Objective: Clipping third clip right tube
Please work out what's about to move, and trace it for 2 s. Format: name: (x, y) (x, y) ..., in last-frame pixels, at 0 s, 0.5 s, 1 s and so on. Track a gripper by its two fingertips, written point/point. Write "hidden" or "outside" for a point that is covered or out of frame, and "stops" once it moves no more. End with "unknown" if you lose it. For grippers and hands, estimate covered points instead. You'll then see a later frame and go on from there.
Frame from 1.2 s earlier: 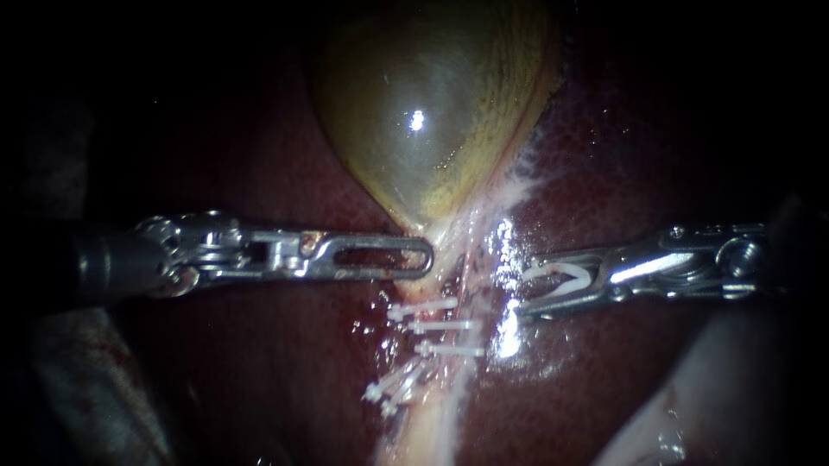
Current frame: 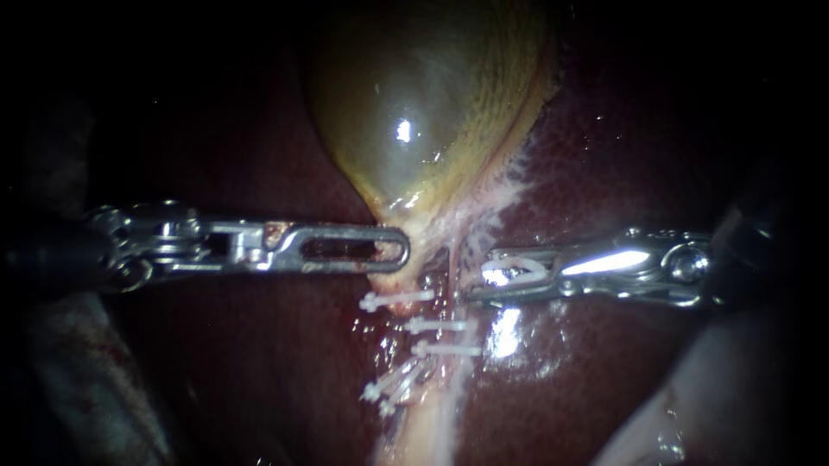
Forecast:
white surgical clip: (513, 274) (494, 276) (474, 278) (455, 280) (451, 283)
right gripper: (483, 258)/(465, 296) (465, 261)/(451, 299) (447, 265)/(437, 301) (429, 269)/(424, 303) (421, 278)/(421, 289)

